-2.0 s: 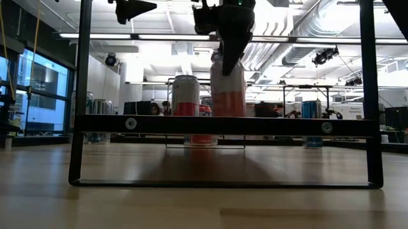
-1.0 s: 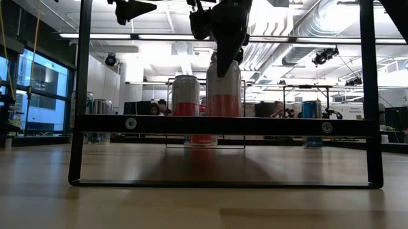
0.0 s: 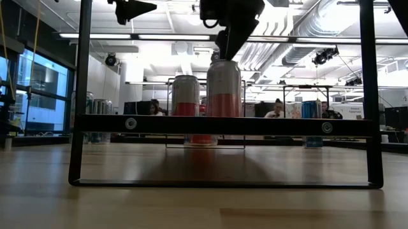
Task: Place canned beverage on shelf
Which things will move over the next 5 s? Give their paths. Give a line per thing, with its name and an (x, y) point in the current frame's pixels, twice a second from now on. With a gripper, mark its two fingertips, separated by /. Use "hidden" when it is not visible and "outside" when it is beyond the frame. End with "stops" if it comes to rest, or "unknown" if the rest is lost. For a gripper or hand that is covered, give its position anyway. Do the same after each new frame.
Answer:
robot's right gripper: (228, 60)/(220, 70) (251, 51)/(215, 58) (242, 61)/(205, 62) (242, 64)/(206, 66) (226, 59)/(199, 67) (214, 54)/(193, 64) (232, 70)/(203, 77) (236, 79)/(207, 84) (232, 78)/(212, 84) (226, 77)/(230, 82) (214, 81)/(232, 84)

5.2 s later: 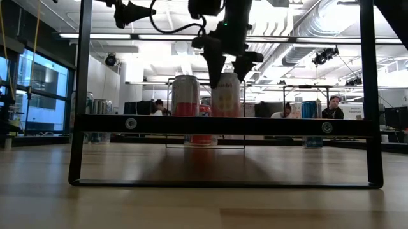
robot's right gripper: (214, 89)/(232, 91) (209, 89)/(229, 92) (209, 89)/(229, 93) (208, 87)/(229, 94) (219, 63)/(229, 72) (224, 49)/(216, 59) (221, 45)/(212, 57) (225, 64)/(212, 72) (229, 80)/(212, 86) (228, 85)/(211, 90) (223, 85)/(211, 89)

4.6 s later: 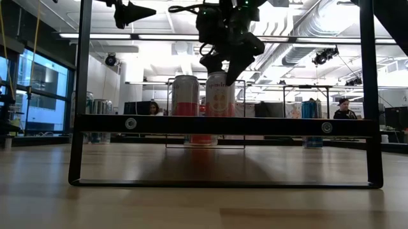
white and pink Spindrift can: (221, 98) (221, 94) (222, 88) (219, 94) (218, 96) (217, 99) stops
robot's left gripper: (157, 11)/outside (157, 12)/outside (157, 12)/outside (157, 12)/outside (157, 11)/outside (157, 11)/outside (157, 11)/outside (158, 1)/outside outside (150, 3)/outside outside
robot's right gripper: (226, 86)/(210, 90) (223, 79)/(214, 84) (216, 72)/(225, 78) (210, 79)/(220, 84) (209, 84)/(220, 89) (206, 83)/(219, 89) (209, 79)/(220, 85) (236, 56)/(242, 63) (271, 44)/(271, 50) (259, 14)/(259, 15) outside

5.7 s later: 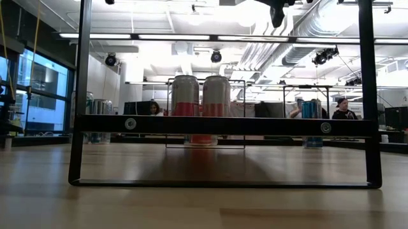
robot's left gripper: outside outside outside outside outside outside (142, 10)/outside (99, 73)/(116, 74) (87, 76)/(108, 81) (74, 72)/(99, 78) (70, 88)/(96, 90)
robot's right gripper: outside outside outside outside outside outside outside outside outside (250, 14)/(250, 14) (254, 21)/(254, 21)

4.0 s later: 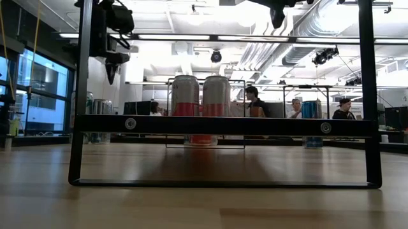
tall silver can: (82, 118) (82, 118) (82, 118) (82, 118) (82, 118) (82, 118) (81, 118) (78, 118) (96, 84) (115, 50) (138, 24)
robot's left gripper: (87, 76)/(108, 81) (74, 72)/(99, 78) (70, 88)/(96, 90) (69, 91)/(94, 93) (66, 95)/(91, 97) (68, 98)/(93, 99) (73, 99)/(88, 100) (71, 96)/(85, 97) (62, 74)/(76, 73) (76, 33)/(88, 31) (136, 1)/outside
robot's right gripper: outside (250, 14)/(250, 14) (254, 21)/(254, 21) stops

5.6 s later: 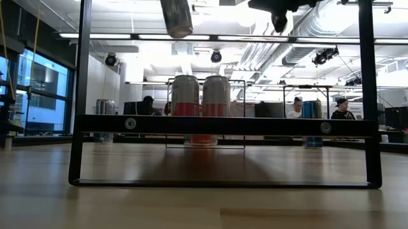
tall silver can: (175, 4) (179, 24) (182, 44) (186, 63) (187, 74) (184, 82) (183, 86) stops
robot's left gripper: outside outside (181, 6)/outside (186, 44)/(193, 38) (182, 57)/(189, 51) (181, 63)/(189, 57) (182, 66)/(189, 61) (181, 65)/(191, 58) (183, 25)/(191, 12) outside (142, 19)/outside
robot's right gripper: (247, 3)/(247, 3) outside outside outside outside outside outside outside outside outside outside

